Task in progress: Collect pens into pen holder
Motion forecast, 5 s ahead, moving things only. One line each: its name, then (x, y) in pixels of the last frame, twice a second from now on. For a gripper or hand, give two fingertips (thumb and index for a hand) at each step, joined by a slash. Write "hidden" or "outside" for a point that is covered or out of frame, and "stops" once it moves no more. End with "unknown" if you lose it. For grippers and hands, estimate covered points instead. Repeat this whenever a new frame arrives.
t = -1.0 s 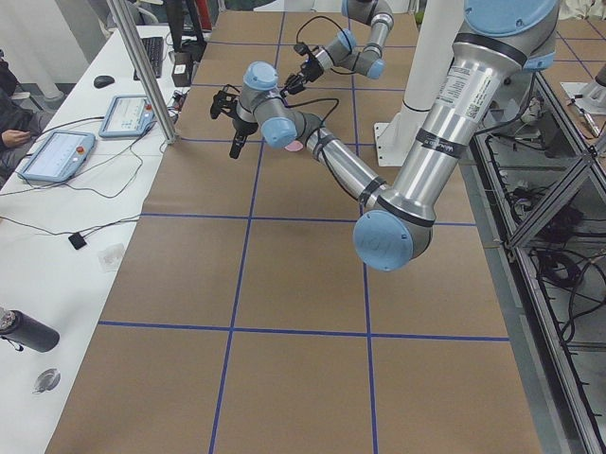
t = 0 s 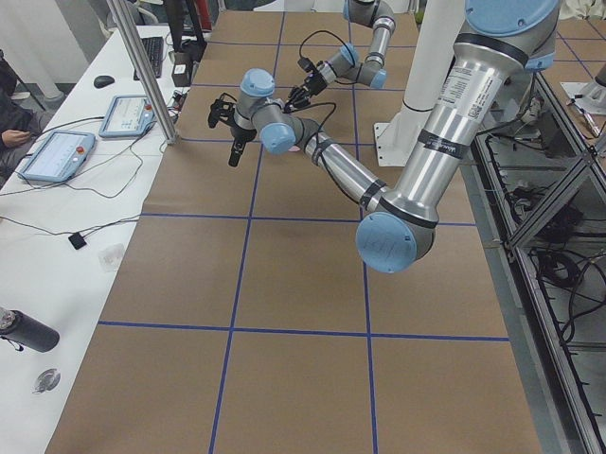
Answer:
human hand on the left: (26, 132)/(30, 136) (26, 132)/(30, 136) (26, 132)/(30, 136) (26, 132)/(30, 136) (26, 132)/(30, 136) outside outside outside outside outside (7, 103)/(11, 115)
robot's left gripper: (233, 166)/(240, 145) (232, 166)/(239, 145) (225, 175)/(233, 154) (204, 200)/(219, 182) (180, 238)/(199, 215) (195, 304)/(216, 275) (237, 341)/(252, 308) (250, 332)/(261, 298) (256, 334)/(265, 299) stops
robot's right gripper: (285, 113)/(283, 112) (287, 115)/(284, 111) (292, 108)/(284, 98) (284, 86)/(279, 72) (277, 46)/(273, 33) (293, 24)/(291, 13) (302, 16)/(302, 6) (306, 10)/(306, 2) stops

